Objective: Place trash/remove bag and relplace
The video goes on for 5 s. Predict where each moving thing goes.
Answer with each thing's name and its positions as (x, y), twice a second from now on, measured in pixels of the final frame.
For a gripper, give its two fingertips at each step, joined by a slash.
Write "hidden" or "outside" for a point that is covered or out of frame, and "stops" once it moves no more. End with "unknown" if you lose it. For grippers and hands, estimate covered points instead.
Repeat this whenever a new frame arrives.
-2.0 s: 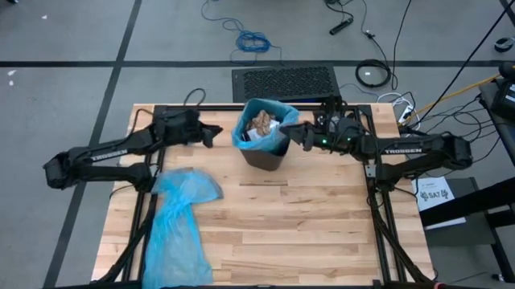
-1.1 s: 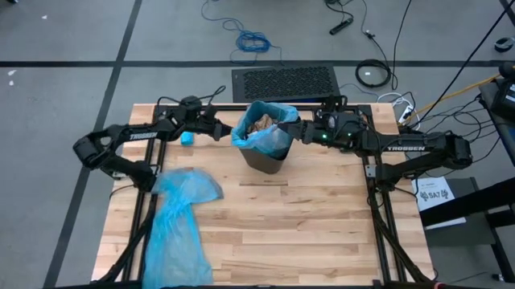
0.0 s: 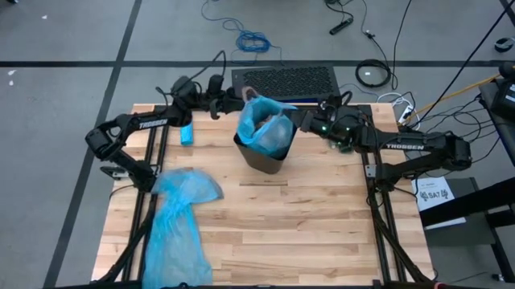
robot's left gripper: (249, 101)/(247, 103) (260, 116)/(258, 118) (259, 120)/(257, 122) (259, 122)/(257, 124) (259, 123)/(257, 125) (259, 123)/(258, 125) (259, 122)/(258, 124) (251, 110)/(249, 113) (248, 107)/(248, 107) (256, 105)/(256, 105) (271, 114)/(271, 114)
robot's right gripper: (283, 109)/(283, 109) (273, 106)/(273, 106) (258, 108)/(260, 108) (250, 109)/(253, 110) (250, 111)/(251, 111) (250, 113)/(252, 112) (252, 113)/(252, 113) (256, 101)/(256, 101) (256, 94)/(256, 94) stops

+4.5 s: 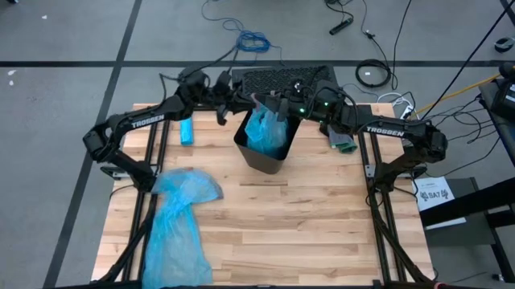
robot's left gripper: (256, 105)/(256, 105) (271, 114)/(271, 114) (279, 141)/(279, 141) (279, 133)/(279, 133) (278, 121)/(278, 121) (280, 107)/(280, 107) (278, 105)/(278, 105) (276, 106)/(276, 106) (268, 112)/(268, 112) (263, 118)/(263, 118) (253, 93)/(253, 93)
robot's right gripper: (256, 94)/(256, 94) (255, 96)/(255, 96) (263, 92)/(263, 92) (265, 99)/(265, 99) (270, 116)/(270, 116) (267, 118)/(268, 117) (256, 123)/(258, 115) (257, 118)/(258, 115) (258, 114)/(258, 114) (260, 99)/(260, 99) (263, 94)/(263, 94)

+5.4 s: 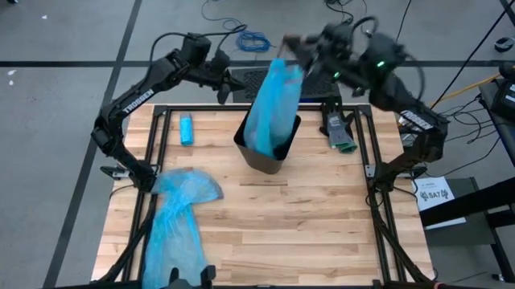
filled blue trash bag: (273, 108) (318, 78) (336, 97) (328, 131) (327, 135) (330, 141) (333, 144) stops
robot's left gripper: (245, 87)/(245, 87) (240, 95)/(240, 95) (237, 99)/(237, 99) (230, 100)/(230, 100) (224, 97)/(224, 97) (216, 89)/(216, 89) (218, 89)/(218, 89) (223, 96)/(223, 96) (228, 94)/(228, 94) stops
robot's right gripper: (285, 38)/(285, 38) outside outside (313, 90)/(313, 90) (314, 123)/(314, 123) (315, 132)/(315, 132) (320, 142)/(320, 142) (319, 147)/(324, 146) (326, 144)/(332, 142) (329, 138)/(335, 137) (334, 139)/(340, 138)

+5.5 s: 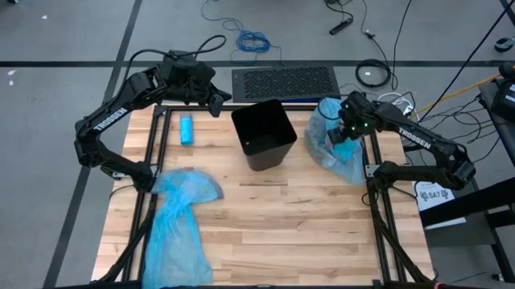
robot's left gripper: (230, 96)/(230, 96) (230, 96)/(230, 96) (231, 98)/(231, 98) (231, 98)/(231, 98) (228, 92)/(228, 92) (234, 94)/(234, 94) (262, 97)/(262, 97) (273, 96)/(273, 96) (294, 100)/(294, 100) (307, 106)/(307, 106) (300, 86)/(300, 89)
robot's right gripper: (333, 139)/(341, 137) (328, 133)/(336, 131) (354, 115)/(367, 110) (355, 124)/(365, 121) (348, 124)/(349, 123) (327, 139)/(327, 139) (314, 132)/(314, 132) (314, 89)/(314, 89) (314, 73)/(314, 73) stops

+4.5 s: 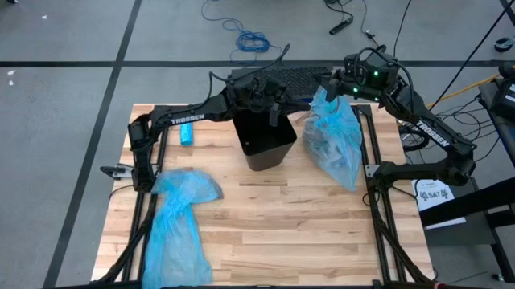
robot's left gripper: (307, 106)/(307, 106) (300, 86)/(300, 89) (298, 84)/(298, 86) (306, 81)/(307, 84) (326, 92)/(326, 95) (326, 88)/(327, 91) (326, 89)/(327, 92) (326, 87)/(327, 87) (327, 89)/(327, 89) (325, 91)/(326, 92) (327, 93)/(328, 100)
robot's right gripper: (313, 76)/(313, 76) (312, 73)/(315, 72) (319, 51)/(322, 52) (320, 48)/(322, 50) (317, 53)/(321, 52) (300, 68)/(304, 67) (295, 72)/(298, 70) (295, 73)/(296, 71) (300, 69)/(301, 67) (306, 67)/(307, 64) (301, 69)/(302, 66)

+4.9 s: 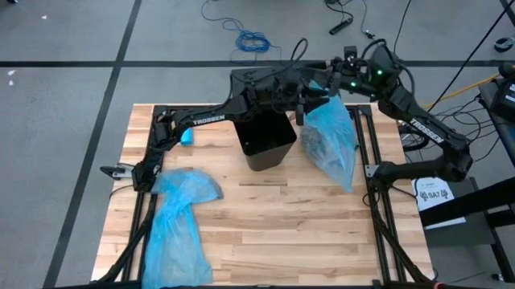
filled blue trash bag: (328, 136) (327, 139) (327, 139) (327, 139) (327, 138) (327, 137) (327, 136) (327, 138) (327, 140) (327, 141) (328, 148)
robot's left gripper: (327, 92)/(328, 99) (327, 91)/(328, 98) (325, 88)/(327, 94) (327, 89)/(328, 95) (327, 91)/(327, 91) (322, 91)/(322, 91) (316, 94)/(317, 95) (308, 95)/(309, 100) (273, 84)/(276, 89) (247, 60)/(251, 64) (229, 42)/(233, 46)
robot's right gripper: (305, 68)/(306, 65) (299, 72)/(299, 68) (306, 71)/(307, 68) (299, 77)/(299, 73) (301, 76)/(301, 72) (317, 87)/(320, 83) (327, 86)/(329, 85) (328, 87)/(328, 87) (313, 95)/(313, 95) (303, 112)/(303, 112) (308, 131)/(308, 131)

